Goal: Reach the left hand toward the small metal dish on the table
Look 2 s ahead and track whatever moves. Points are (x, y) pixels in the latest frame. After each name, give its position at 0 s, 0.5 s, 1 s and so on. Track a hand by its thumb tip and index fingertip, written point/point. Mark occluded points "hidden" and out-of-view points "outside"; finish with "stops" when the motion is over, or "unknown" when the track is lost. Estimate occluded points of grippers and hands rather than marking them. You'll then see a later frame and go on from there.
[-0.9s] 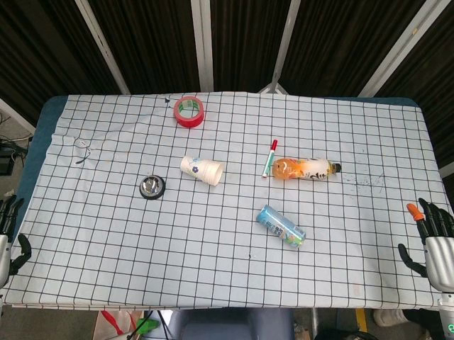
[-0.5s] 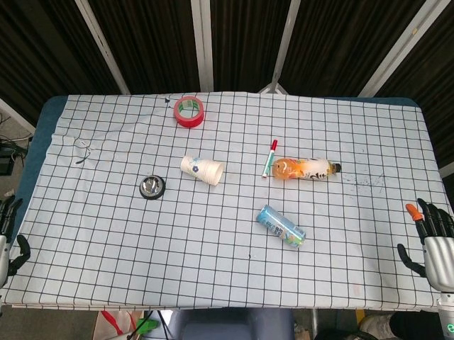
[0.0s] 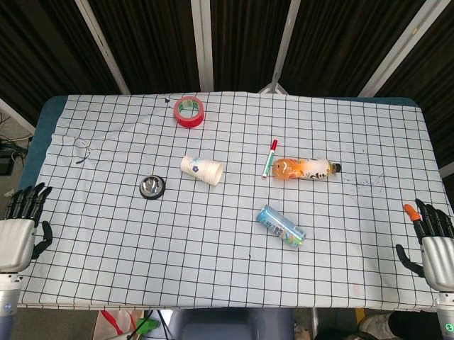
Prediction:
left robot hand: (45, 222)/(50, 188) (108, 193)/(118, 164) (140, 191)/(150, 166) (157, 195)/(167, 172) (160, 196)/(170, 172)

